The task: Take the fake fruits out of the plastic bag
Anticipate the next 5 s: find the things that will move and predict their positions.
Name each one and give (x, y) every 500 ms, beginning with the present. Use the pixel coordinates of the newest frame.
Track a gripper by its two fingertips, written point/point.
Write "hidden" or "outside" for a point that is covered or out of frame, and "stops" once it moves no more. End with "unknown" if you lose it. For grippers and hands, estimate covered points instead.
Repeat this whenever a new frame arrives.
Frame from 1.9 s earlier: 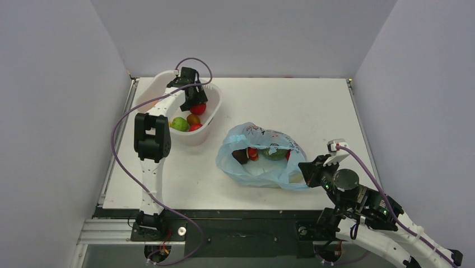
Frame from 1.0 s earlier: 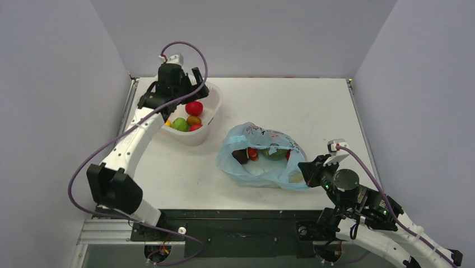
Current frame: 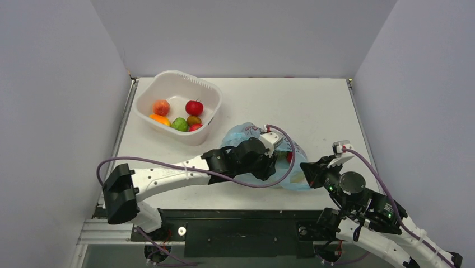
yellow banana: (295, 175) (297, 175) (298, 176) hidden (280, 178) (278, 176) (276, 175) (274, 173) (273, 168) (265, 165) (214, 119)
robot's left gripper: (269, 166)/(275, 171) (277, 163)/(281, 166) (278, 173)/(285, 177) (284, 188)/(293, 195) (280, 176)/(291, 184) (278, 171)/(289, 180) (278, 176)/(289, 187) (276, 178)/(281, 183) (275, 164)/(281, 169) (265, 166)/(271, 171) (216, 118)/(223, 118)

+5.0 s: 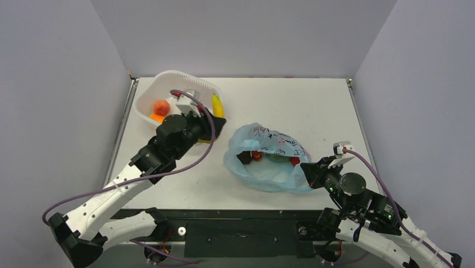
yellow banana: (214, 119) (210, 118) (207, 118) (203, 117) (203, 115) hidden hidden (203, 115) stops
robot's left gripper: (217, 118)/(224, 119) (173, 101)/(180, 97) (198, 101)/(205, 99) (197, 111)/(211, 108) (200, 104)/(214, 100) (220, 105)/(236, 108) (235, 114)/(253, 125) (263, 157)/(274, 170) (269, 169)/(285, 179) (253, 161)/(269, 168) (235, 164)/(251, 168)
robot's right gripper: (301, 164)/(302, 163) (301, 164)/(302, 163) (301, 164)/(302, 163) (299, 163)/(301, 162) (299, 162)/(301, 162) (285, 170)/(287, 169) (288, 165)/(290, 165) (291, 165)/(292, 164) (292, 166)/(293, 165) (282, 174)/(283, 174) (274, 185)/(275, 184)

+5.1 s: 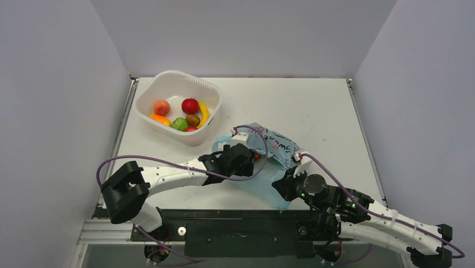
bunch of red berries: (258, 154) hidden hidden hidden hidden hidden hidden (250, 141) stops
light blue plastic bag: (260, 164) (262, 166) (265, 164) (264, 161) (263, 158) stops
robot's left gripper: (237, 164)/(252, 167) (248, 161)/(261, 164) (247, 152)/(259, 158) (239, 145)/(253, 157) (237, 139)/(251, 153) (238, 135)/(249, 145) (238, 136)/(249, 145) (250, 152)/(262, 162) (244, 154)/(259, 164) (225, 138)/(240, 145) (177, 86)/(194, 86)
robot's right gripper: (272, 184)/(273, 183) (262, 189)/(263, 188) (265, 186)/(266, 186) (266, 186)/(268, 185) (266, 185)/(267, 185) (264, 180)/(266, 180) (265, 179)/(266, 179) (264, 181)/(265, 180) (271, 179)/(272, 179) stops

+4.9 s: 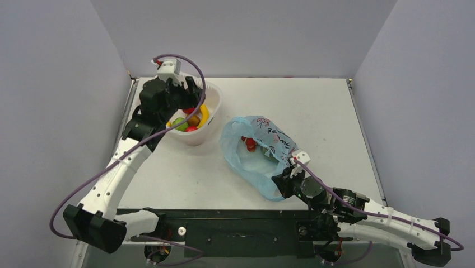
robot's left gripper: (186, 90)/(203, 91) (180, 95)/(194, 93) (198, 114)/(210, 111) (198, 113)/(211, 109) (196, 115)/(212, 110) (187, 99)/(205, 96) (211, 121)/(226, 125) (250, 167)/(266, 175) (256, 163)/(263, 164) (253, 151)/(261, 150) (244, 148)/(252, 146)

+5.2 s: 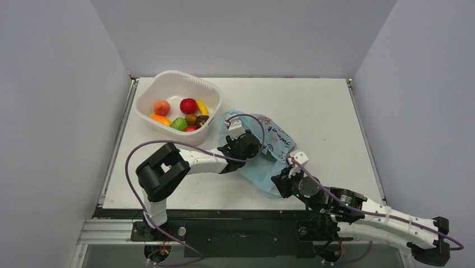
bunch of red berries: hidden hidden hidden (256, 146) (255, 160) (259, 171) (263, 182) (262, 166) (253, 153) (211, 99) (171, 101)
green melon: (273, 149) (273, 149) (273, 149) (273, 149) (273, 149) (267, 156) (261, 163) (252, 170) stops
light blue plastic bag: (260, 153) (260, 152) (260, 151) (260, 153) (259, 157) (256, 164) (253, 171) stops
robot's left gripper: (243, 146)/(253, 143) (242, 142)/(255, 138) (246, 139)/(254, 137) (250, 145)/(257, 145) (252, 159)/(258, 160) (254, 162)/(259, 165) (264, 181)/(269, 185) (263, 157)/(268, 163) (256, 148)/(262, 154) (196, 84)/(206, 84) (164, 91)/(171, 87)

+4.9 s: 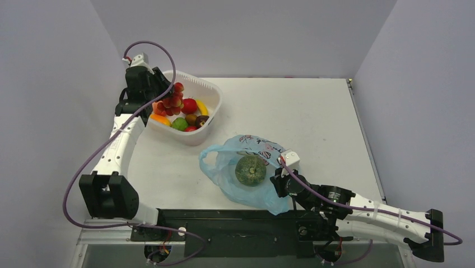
bunch of red berries: (171, 100) (171, 110) stops
robot's left gripper: (165, 89)/(173, 85) (169, 102)/(176, 99) (167, 110)/(175, 104) (165, 110)/(177, 101) (163, 104)/(178, 97) (186, 96)/(203, 93) (226, 139)/(236, 144) (262, 163)/(271, 178) (257, 171)/(273, 181) (247, 163)/(263, 167) (253, 160)/(264, 162)

